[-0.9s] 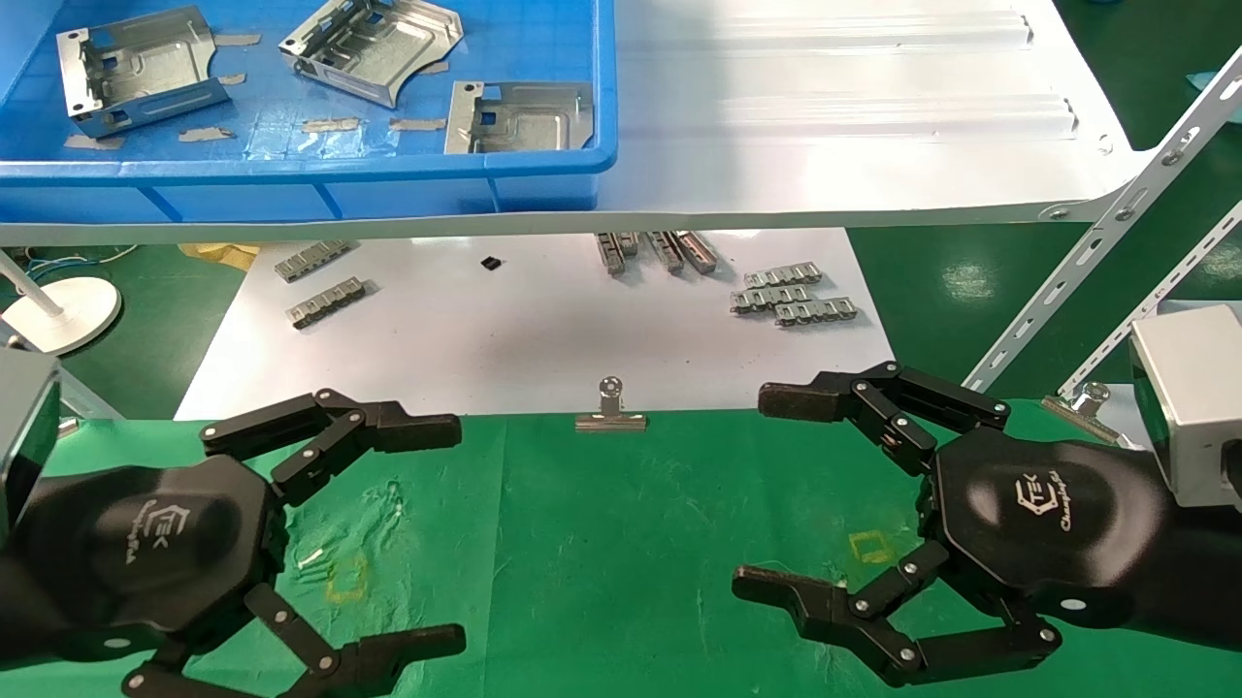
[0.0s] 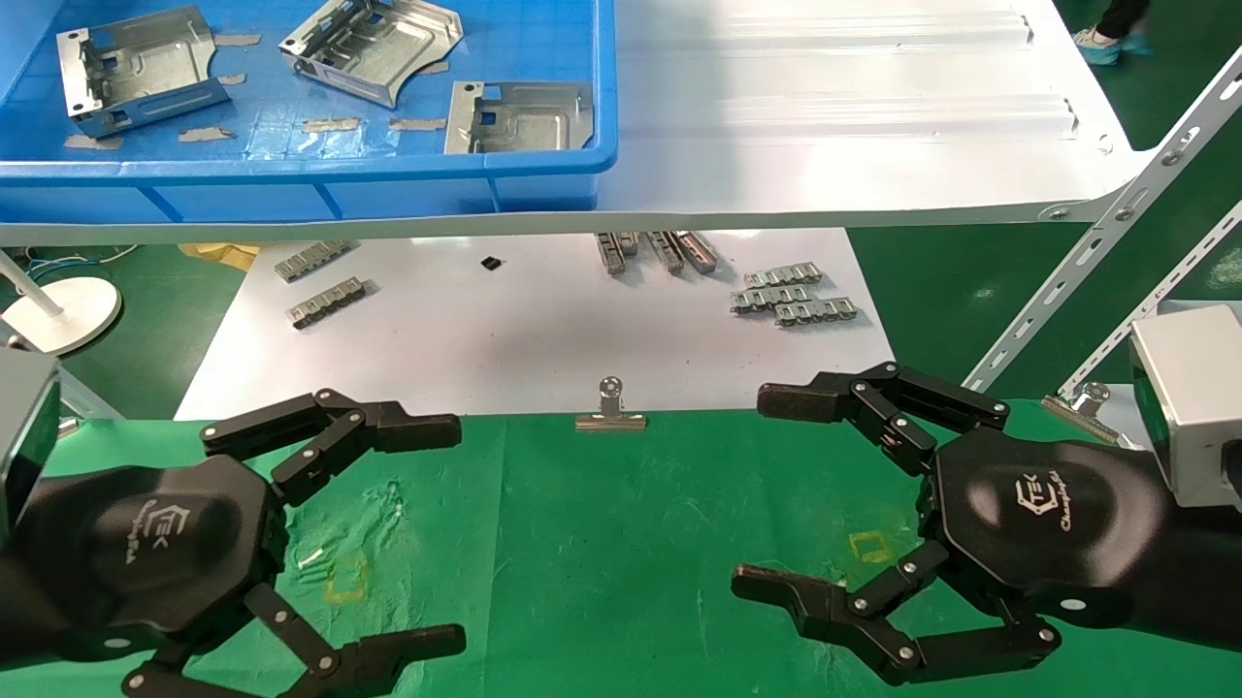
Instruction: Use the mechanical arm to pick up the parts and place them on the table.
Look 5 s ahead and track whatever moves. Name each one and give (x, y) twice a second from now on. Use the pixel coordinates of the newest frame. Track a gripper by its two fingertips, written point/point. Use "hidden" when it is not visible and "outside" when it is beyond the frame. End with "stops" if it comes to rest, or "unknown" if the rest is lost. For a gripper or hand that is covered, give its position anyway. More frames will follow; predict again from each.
silver sheet-metal bracket: (375, 47) (375, 47) (375, 47) (375, 47) (375, 47) (375, 47) (375, 47) (375, 47) (373, 37) (369, 22) (366, 6)
left gripper: (460, 430)/(464, 638) (460, 430)/(464, 638) (460, 430)/(464, 638) (458, 354)/(450, 525) (454, 225)/(427, 338) (451, 97)/(404, 150) outside (380, 6)/(363, 27) outside outside outside
right gripper: (759, 399)/(734, 582) (739, 416)/(718, 551) (722, 442)/(710, 513) (716, 459)/(709, 493) (715, 463)/(711, 489) (714, 468)/(712, 484) (714, 469)/(712, 483) (718, 450)/(708, 502) (728, 432)/(712, 526) (741, 418)/(721, 549) (754, 405)/(730, 572)

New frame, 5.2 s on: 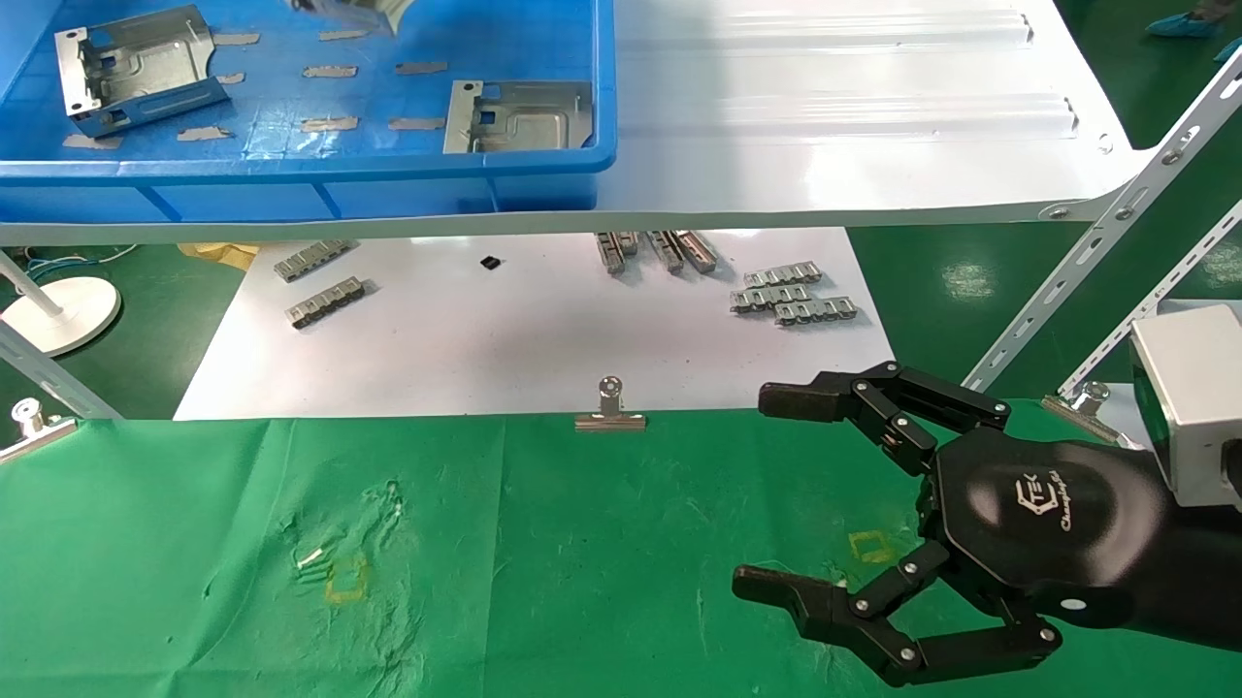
silver sheet-metal bracket: (365, 0) (426, 46) (417, 262) (382, 418) (350, 528) (341, 540) (354, 554) stops
left gripper: outside (462, 0)/(450, 12) (457, 150)/(464, 188) (427, 319)/(436, 355) (395, 458)/(401, 483) (381, 477)/(387, 496) (378, 478)/(378, 523) (382, 438)/(390, 530) (386, 414)/(399, 535) (404, 410)/(417, 546) (430, 406)/(443, 555)

